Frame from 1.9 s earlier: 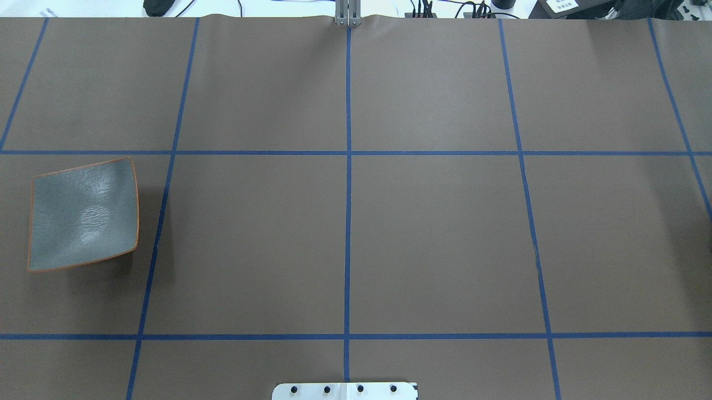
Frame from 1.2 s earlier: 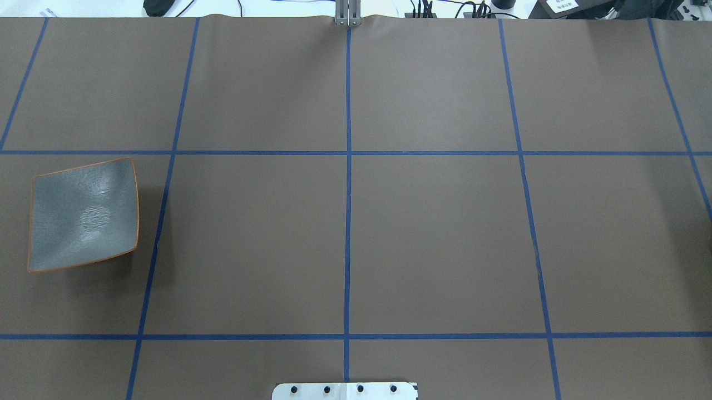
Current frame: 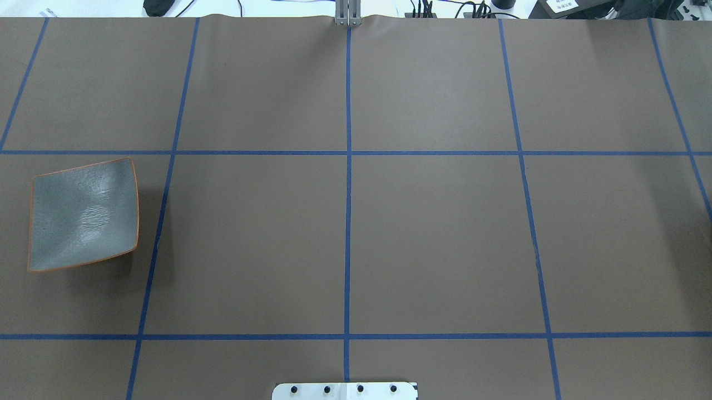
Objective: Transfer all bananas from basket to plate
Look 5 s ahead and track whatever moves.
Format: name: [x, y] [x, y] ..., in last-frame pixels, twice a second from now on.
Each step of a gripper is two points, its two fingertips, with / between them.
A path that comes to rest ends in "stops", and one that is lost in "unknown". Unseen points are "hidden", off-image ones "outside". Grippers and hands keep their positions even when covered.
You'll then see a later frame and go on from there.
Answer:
small yellow banana: hidden hidden hidden hidden [624, 106] [500, 113] [446, 119] [423, 115] [402, 113] [392, 101] [389, 96]
robot's left gripper: outside outside outside outside outside [55, 57]/[88, 37] [166, 56]/[192, 24] [245, 70]/[262, 26] [270, 82]/[283, 35] [290, 101]/[300, 53] [323, 101]/[331, 52]
robot's right gripper: outside outside outside outside [601, 94]/[618, 91] [486, 120]/[503, 121] [442, 121]/[460, 125] [421, 115]/[439, 120] [392, 115]/[410, 118] [385, 102]/[404, 105] [383, 100]/[402, 103]

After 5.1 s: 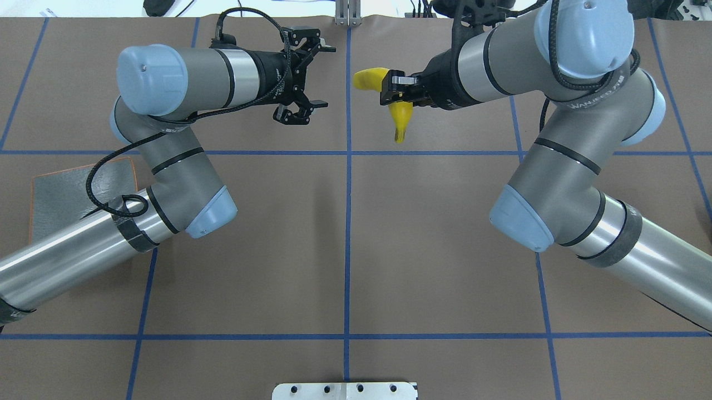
small yellow banana: [388, 96] [385, 99] [386, 99] [389, 103] [392, 104] [393, 105] [394, 107] [394, 108] [389, 113] [381, 116] [373, 120]
robot's left gripper: [325, 101]/[333, 52] [340, 110]/[349, 61] [359, 123]/[369, 75] [368, 125]/[380, 77] [369, 125]/[380, 76] [374, 122]/[385, 74] [375, 122]/[386, 75] [379, 117]/[388, 78] [381, 111]/[388, 86] [381, 110]/[387, 88] [368, 114]/[373, 93]
robot's right gripper: [383, 100]/[402, 103] [380, 103]/[399, 106] [382, 103]/[401, 105] [381, 104]/[400, 106] [382, 105]/[401, 107] [385, 107]/[404, 110] [385, 108]/[404, 110] [385, 110]/[404, 112] [383, 110]/[405, 113] [376, 108]/[421, 114] [389, 96]/[434, 104]

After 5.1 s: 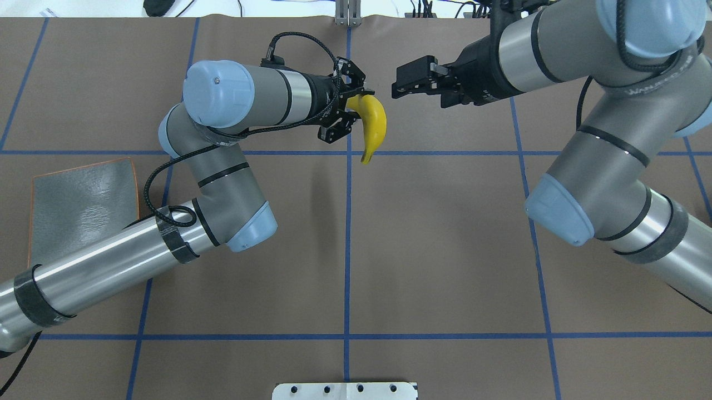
small yellow banana: [372, 120] [320, 129] [235, 147] [122, 182] [77, 204] [81, 211] [93, 213] [92, 213] [81, 215] [77, 228] [89, 218]
robot's left gripper: [363, 113]/[369, 93] [298, 120]/[309, 101] [199, 129]/[217, 115] [106, 153]/[128, 145] [71, 183]/[94, 179] [75, 200]/[98, 197] [61, 202]/[102, 199] [56, 178]/[109, 175] [63, 117]/[117, 112] [84, 103]/[136, 96] [95, 101]/[144, 94]
robot's right gripper: [396, 93]/[440, 101] [461, 72]/[503, 83] [520, 76]/[566, 75] [554, 100]/[601, 93] [561, 104]/[607, 97] [561, 104]/[608, 97] [560, 104]/[606, 97] [572, 100]/[618, 93] [634, 102]/[682, 90] outside outside

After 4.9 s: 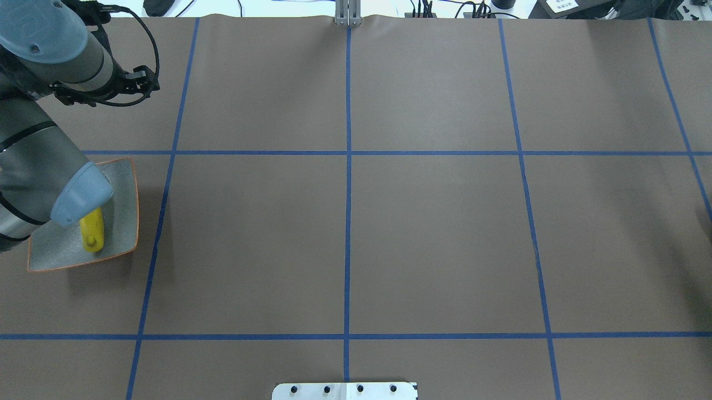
robot's left gripper: [94, 101]/[144, 94] [102, 101]/[150, 93] [107, 103]/[153, 95] [112, 104]/[157, 95] [116, 101]/[160, 93] stops

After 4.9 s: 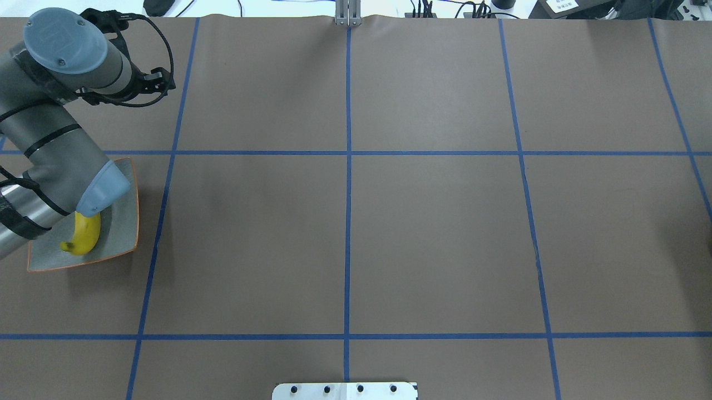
long yellow banana: hidden hidden hidden hidden hidden hidden hidden hidden [687, 165] [565, 135] [486, 127]
robot's left gripper: [117, 100]/[162, 92] [117, 100]/[162, 92] [118, 100]/[162, 92] [118, 100]/[163, 92] [119, 100]/[163, 92] [120, 101]/[164, 92] [119, 101]/[164, 93] [119, 103]/[163, 94] [125, 99]/[169, 90] [146, 90]/[188, 78] [197, 84]/[233, 64]
robot's right gripper: outside outside outside outside outside outside outside outside [700, 188]/outside [573, 153]/[590, 148] [485, 159]/[503, 156]

